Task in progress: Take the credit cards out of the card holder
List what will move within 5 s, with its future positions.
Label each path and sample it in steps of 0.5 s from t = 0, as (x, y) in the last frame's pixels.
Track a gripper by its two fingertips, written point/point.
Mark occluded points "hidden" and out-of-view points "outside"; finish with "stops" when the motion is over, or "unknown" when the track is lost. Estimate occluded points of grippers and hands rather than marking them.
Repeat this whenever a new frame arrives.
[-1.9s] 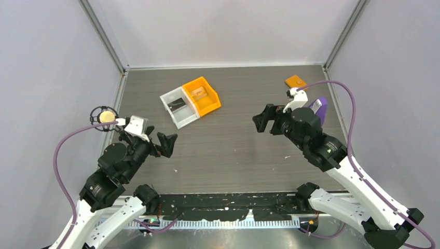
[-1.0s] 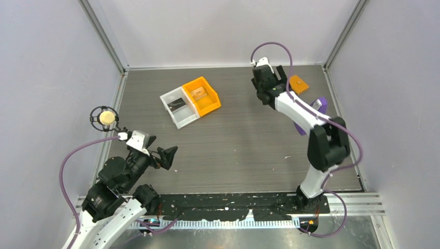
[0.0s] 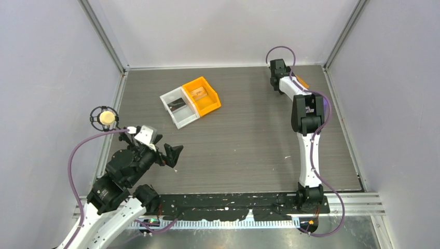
orange card holder: (298, 85) (299, 85) (300, 85) hidden hidden (246, 151) (245, 152) (245, 152) (242, 151) (228, 157) (219, 162)
robot's left gripper: (164, 135)/(183, 145) (162, 135)/(182, 144) (161, 135)/(182, 144) (161, 135)/(181, 144) (161, 136)/(181, 145) (161, 136)/(181, 146) (163, 138)/(182, 146) (181, 143)/(198, 148) (188, 151)/(203, 153) (191, 154)/(205, 155) (198, 162)/(212, 162)
robot's right gripper: (289, 90)/(298, 84) (293, 91)/(300, 86) (294, 90)/(296, 89) (277, 97)/(278, 96) (256, 126)/(258, 125) (241, 153)/(247, 151) (242, 146)/(251, 142) (244, 151)/(253, 147) (245, 147)/(246, 147) (231, 157)/(232, 157) (226, 160)/(227, 160)

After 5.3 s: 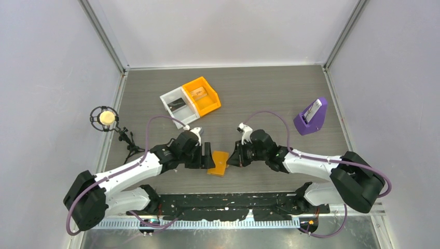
robot's left gripper: (202, 165)/(215, 165) (219, 167)/(225, 167) (220, 168)/(225, 168) (211, 167)/(223, 167) (208, 162)/(223, 164) (209, 163)/(224, 164) (210, 161)/(225, 164) (212, 160)/(226, 163) (213, 163)/(213, 163) (212, 167)/(213, 166) (204, 168)/(211, 167)
robot's right gripper: (228, 162)/(228, 162) (230, 165)/(230, 165) (235, 166)/(236, 165) (241, 163)/(241, 163) (235, 160)/(235, 159) (234, 159)/(234, 159) (234, 159)/(234, 159) (233, 158)/(233, 158) (242, 155)/(245, 154) (230, 158)/(237, 156) (228, 166)/(234, 166)

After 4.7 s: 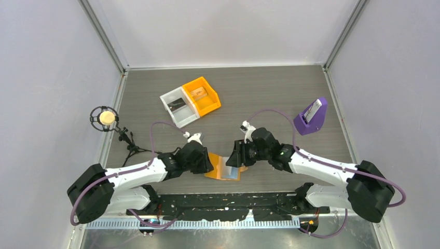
robot's left gripper: (208, 168)/(213, 167) (204, 163)/(212, 162) (209, 160)/(216, 160) (204, 160)/(212, 160) (212, 167)/(217, 167) (221, 162)/(225, 163) (214, 173)/(218, 173) (216, 173)/(220, 172) (218, 173)/(221, 172) (210, 174)/(215, 174) (212, 174)/(216, 173)
robot's right gripper: (227, 164)/(234, 162) (228, 165)/(233, 164) (225, 165)/(230, 165) (211, 163)/(216, 163) (207, 165)/(212, 165) (217, 159)/(223, 159) (229, 153)/(235, 153) (230, 162)/(237, 162) (226, 161)/(232, 161) (227, 160)/(234, 160) (228, 161)/(237, 161)

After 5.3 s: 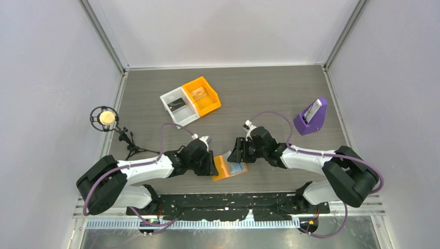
robot's left gripper: (214, 173)/(218, 173) (217, 173)/(221, 172) (215, 171)/(219, 171) (214, 172)/(218, 172) (215, 172)/(219, 172) (215, 172)/(219, 172) (203, 163)/(209, 162) (204, 164)/(210, 163) (210, 161)/(215, 161) (212, 161)/(217, 161) (218, 163)/(222, 163)
robot's right gripper: (228, 160)/(236, 160) (223, 163)/(231, 163) (233, 154)/(244, 154) (233, 158)/(242, 159) (231, 158)/(239, 158) (229, 159)/(235, 159) (221, 166)/(227, 166) (219, 168)/(226, 167) (223, 161)/(226, 161) (223, 165)/(225, 165) (231, 156)/(235, 156)

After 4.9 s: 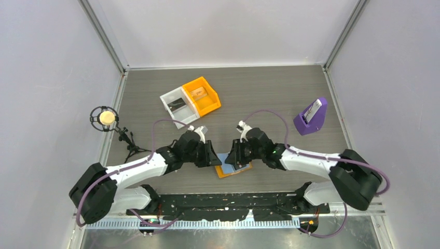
black credit card: (239, 160) (237, 160) (237, 160) (235, 160) (235, 160) (234, 161) (233, 162) stops
robot's left gripper: (217, 164)/(221, 163) (221, 160)/(225, 159) (227, 157)/(231, 156) (225, 163)/(229, 162) (225, 163)/(229, 162) (226, 162)/(230, 162) (227, 162)/(231, 162) (224, 161)/(228, 161) (226, 162)/(228, 162) (224, 162)/(224, 162) (224, 162)/(224, 162)
robot's right gripper: (226, 161)/(230, 160) (239, 155)/(243, 155) (239, 157)/(244, 157) (237, 157)/(241, 157) (238, 159)/(243, 159) (239, 160)/(242, 160) stops

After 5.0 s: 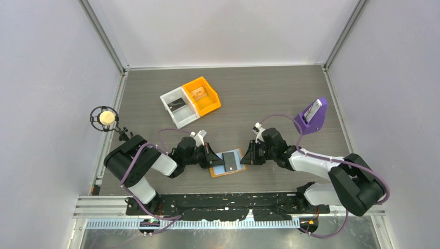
black credit card: (230, 162) (230, 162) (228, 163) (227, 163) (225, 163) (223, 163) (221, 163) (216, 164) (215, 163) (216, 161) (216, 158)
robot's left gripper: (224, 162)/(224, 162) (225, 162)/(225, 162) (223, 164)/(223, 164) (221, 163)/(221, 163) (221, 163)/(221, 163) (218, 165)/(218, 165) (216, 165)/(216, 165) (211, 166)/(211, 166) (210, 162)/(210, 162) (213, 164)/(213, 164) (214, 166)/(214, 166)
robot's right gripper: (241, 162)/(242, 162) (233, 158)/(236, 158) (231, 159)/(233, 159) (230, 158)/(233, 158) (231, 158)/(233, 158) (233, 157)/(235, 157) (235, 158)/(237, 158) (230, 150)/(235, 149) (225, 156)/(230, 151) (224, 159)/(226, 152) (224, 156)/(224, 155)

